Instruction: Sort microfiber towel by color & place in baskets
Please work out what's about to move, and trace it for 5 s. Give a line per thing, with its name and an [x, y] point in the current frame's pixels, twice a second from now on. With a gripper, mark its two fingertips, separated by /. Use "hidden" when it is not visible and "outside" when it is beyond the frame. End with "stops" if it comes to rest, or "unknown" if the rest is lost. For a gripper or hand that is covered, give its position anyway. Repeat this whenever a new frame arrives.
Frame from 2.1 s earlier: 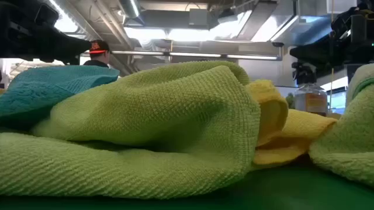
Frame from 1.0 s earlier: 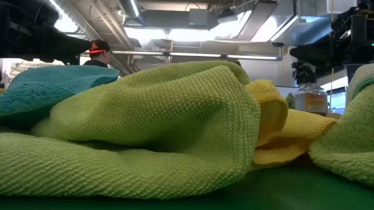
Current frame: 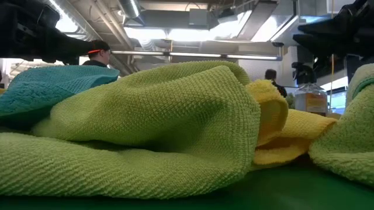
pale green towel: [363, 93] [363, 93] [363, 93] [363, 93] [363, 93] [363, 93] [363, 93] [365, 86] [328, 58] [248, 44] [227, 45]
robot's right gripper: [299, 26]/[293, 36] [300, 2]/[288, 20] outside/[283, 17] [334, 8]/[309, 40] outside/[330, 51] outside/[335, 70] outside/[342, 88] outside outside outside outside

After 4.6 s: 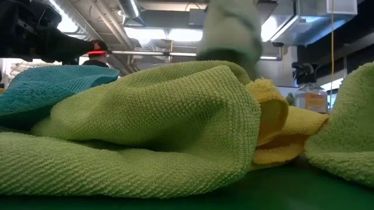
pale green towel: [230, 42] [226, 45] [218, 53] [205, 69] hidden hidden hidden hidden hidden hidden hidden
robot's left gripper: [92, 46]/[92, 46] [92, 46]/[92, 46] [92, 46]/[92, 46] [92, 46]/[92, 46] [92, 46]/[92, 46] [92, 46]/[92, 46] [92, 46]/[92, 46] [92, 46]/[92, 45] [100, 45]/[98, 40] [98, 17]/[93, 6] [121, 14]/[115, 2]
robot's right gripper: outside outside [212, 16]/[212, 16] [217, 59]/[217, 59] [218, 92]/[218, 92] [222, 106]/[222, 106] [226, 106]/[226, 104] [219, 79]/[217, 78] [220, 36]/[219, 44] outside/[232, 14] outside/[254, 12]

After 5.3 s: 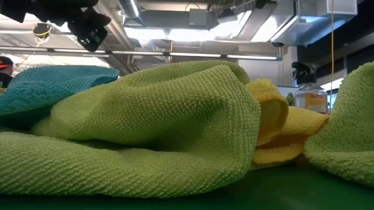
teal towel: [54, 94] [54, 94] [52, 97] [69, 77] [100, 43] [130, 8] [105, 15] [101, 44] [89, 79] hidden hidden
robot's left gripper: [108, 21]/[95, 5] [100, 57]/[84, 46] [96, 91]/[83, 82] [99, 71]/[99, 71] outside outside outside [111, 9]/[111, 9] [104, 49]/[105, 49] [103, 55]/[107, 57] [110, 58]/[114, 58]
robot's right gripper: outside/[258, 9] outside/[256, 10] outside/[256, 10] [272, 3]/[260, 13] [288, 43]/[278, 47] [294, 69]/[284, 70] [283, 65]/[275, 68] [284, 65]/[275, 68] [296, 63]/[284, 69] [308, 61]/[292, 70] outside/[364, 84]

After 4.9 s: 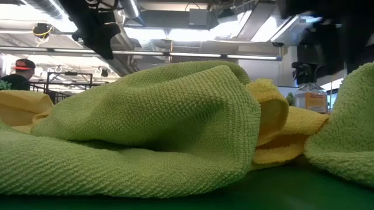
blue towel: hidden hidden hidden hidden hidden [209, 47] [179, 38] [177, 38] [177, 37] [177, 36] [163, 32]
robot's left gripper: [109, 58]/[113, 58] [110, 58]/[114, 58] [110, 58]/[114, 58] [117, 53]/[120, 53] [121, 36]/[123, 34] [118, 18]/[115, 11] [123, 13]/[121, 6] outside [166, 11]/[168, 5] [171, 10]/[171, 9] [165, 12]/[165, 11]
robot's right gripper: [360, 63]/[338, 76] outside outside outside [345, 82]/[345, 82] [211, 16]/[211, 16] [188, 11]/[188, 11] stops

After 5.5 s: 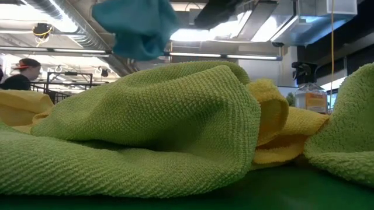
blue towel: [137, 25] [103, 29] [82, 69] [80, 83] [77, 96] stops
robot's left gripper: outside [103, 0]/[103, 0] [87, 38]/[87, 38] [84, 56]/[86, 57] [81, 59]/[90, 61] [114, 48]/[120, 45] [141, 31]/[140, 21] [166, 41]/[163, 29] [162, 103]/[161, 99] [148, 120]/[146, 121] [153, 104]/[153, 104]
robot's right gripper: [196, 23]/[197, 28] [205, 28]/[205, 35] [207, 19]/[204, 30] outside/[208, 11] outside/[225, 5] outside/[237, 13] outside/[244, 17] outside/[268, 5] outside stops

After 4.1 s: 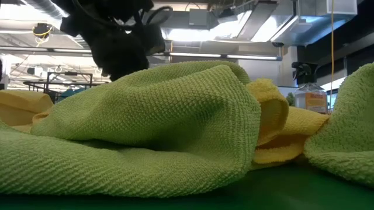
pale grey-blue towel: hidden hidden hidden [146, 63] [132, 43] [107, 32] [89, 54] [80, 79] [84, 92] stops
robot's left gripper: [161, 109]/[161, 108] [148, 120]/[147, 121] [157, 89]/[157, 89] [160, 11]/[161, 11] outside outside [92, 12]/[92, 12] [91, 60]/[91, 60] [97, 82]/[98, 82] [97, 81]/[103, 82] [102, 68]/[109, 66]

